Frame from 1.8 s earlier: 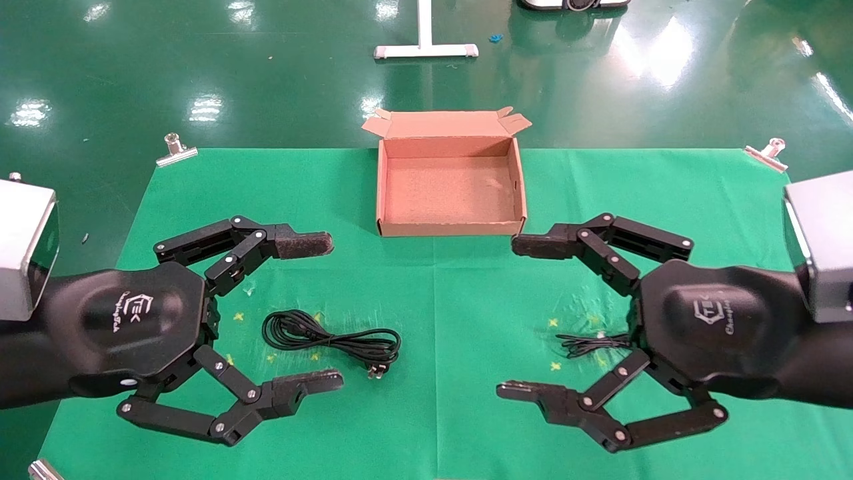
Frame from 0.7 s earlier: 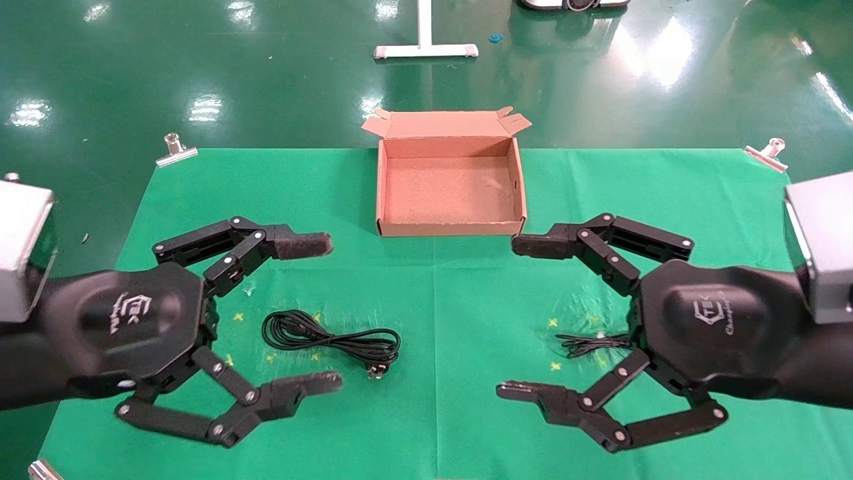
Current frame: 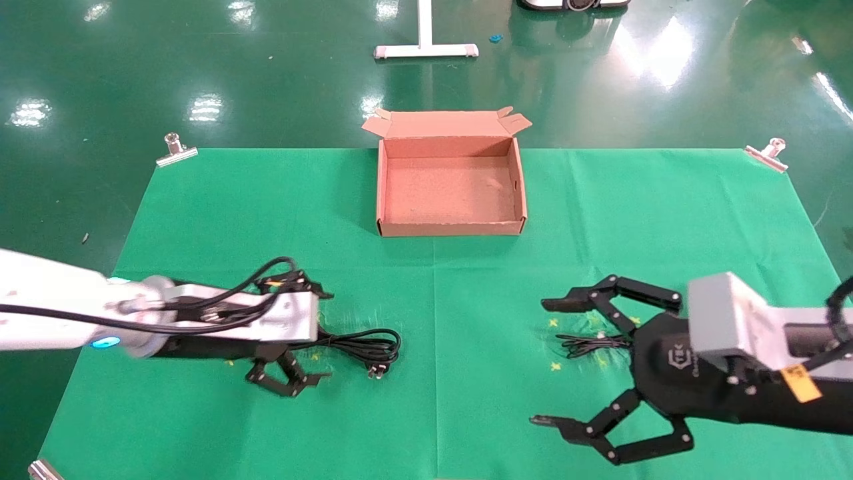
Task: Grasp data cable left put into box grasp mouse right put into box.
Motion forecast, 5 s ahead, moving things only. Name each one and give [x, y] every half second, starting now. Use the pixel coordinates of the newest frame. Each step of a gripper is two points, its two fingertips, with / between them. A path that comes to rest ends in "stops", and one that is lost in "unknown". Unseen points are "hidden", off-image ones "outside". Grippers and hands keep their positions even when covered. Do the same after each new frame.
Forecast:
coiled black power cable: [332, 343] [332, 343] [332, 343] [332, 343] [332, 342] [332, 342] [333, 341] [334, 335] [336, 322] [353, 293] [434, 200]
black wired mouse: [669, 327] [669, 327] [669, 327] [669, 327] [669, 327] [669, 327] [669, 327] [669, 325] [669, 322] [673, 313] [694, 276]
robot's left gripper: [323, 378]/[329, 317] [333, 361]/[340, 306] [328, 354]/[334, 301] [328, 354]/[334, 301] [328, 354]/[334, 301] [328, 354]/[334, 301] [330, 352]/[335, 304] [335, 343]/[338, 314] [336, 333]/[337, 323] [351, 299]/[352, 292] [438, 202]/[439, 195]
robot's right gripper: [552, 407]/[559, 321] [576, 407]/[584, 321] [602, 413]/[610, 338] [621, 382]/[633, 325] [598, 364]/[616, 314] [597, 357]/[618, 310] [596, 355]/[616, 311] [596, 348]/[610, 317] [598, 338]/[604, 326] [606, 308]/[608, 305] [650, 240]/[651, 237]

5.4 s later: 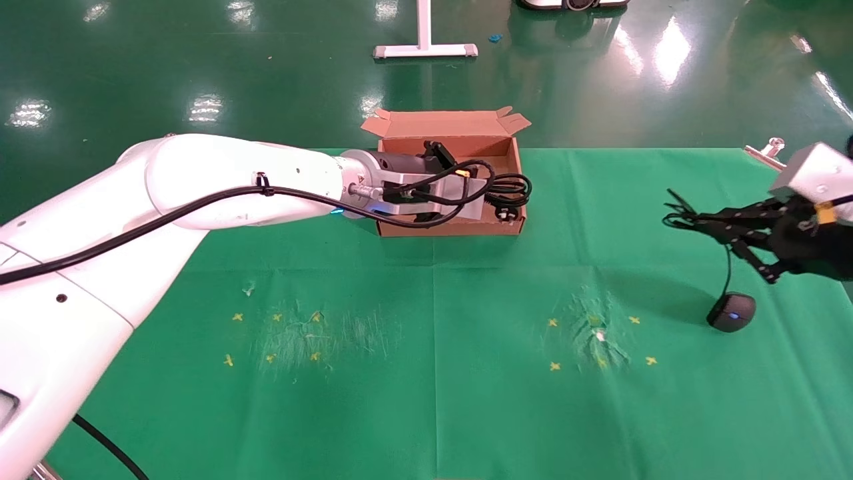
coiled black power cable: [469, 195] [453, 205] stops
black wired mouse: [717, 271] [652, 160] [527, 137] [438, 161] [434, 182] [420, 191] stops
robot's left gripper: [460, 194]/[462, 187] [421, 183]/[424, 167] [361, 176]/[362, 138] [357, 186]/[357, 132] [356, 188]/[355, 130] [356, 188]/[355, 130] [356, 188]/[355, 130] [356, 188]/[355, 130] [357, 198]/[354, 141] [365, 256]/[356, 199] [378, 304]/[365, 242]
robot's right gripper: [701, 216]/[703, 214] [674, 124]/[676, 121] [519, 80]/[520, 76] [429, 108]/[431, 105] [461, 132]/[461, 129] [457, 145]/[461, 134] [456, 201]/[470, 169] [462, 251]/[484, 198] [481, 303]/[502, 228] [517, 365]/[527, 260] [522, 373]/[530, 264]

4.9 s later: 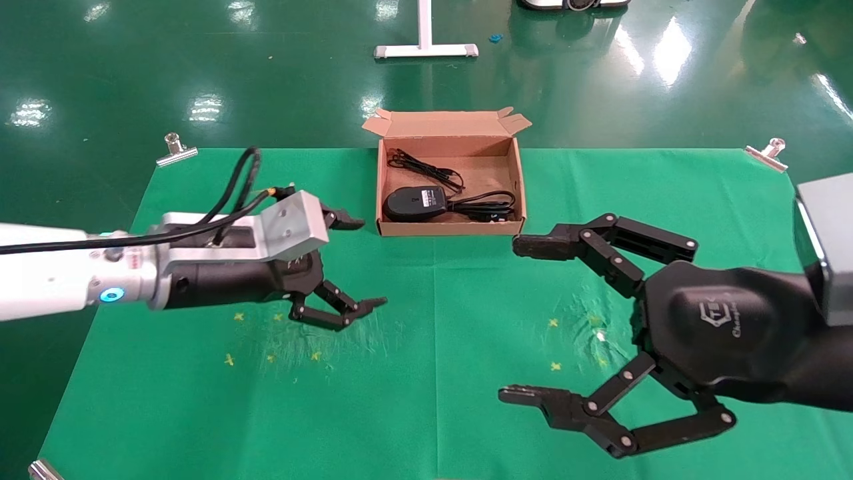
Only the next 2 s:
robot's left gripper: [376, 296]/[363, 236] [380, 331]/[365, 259] [346, 362]/[336, 263] [315, 378]/[311, 263] [323, 374]/[318, 263]

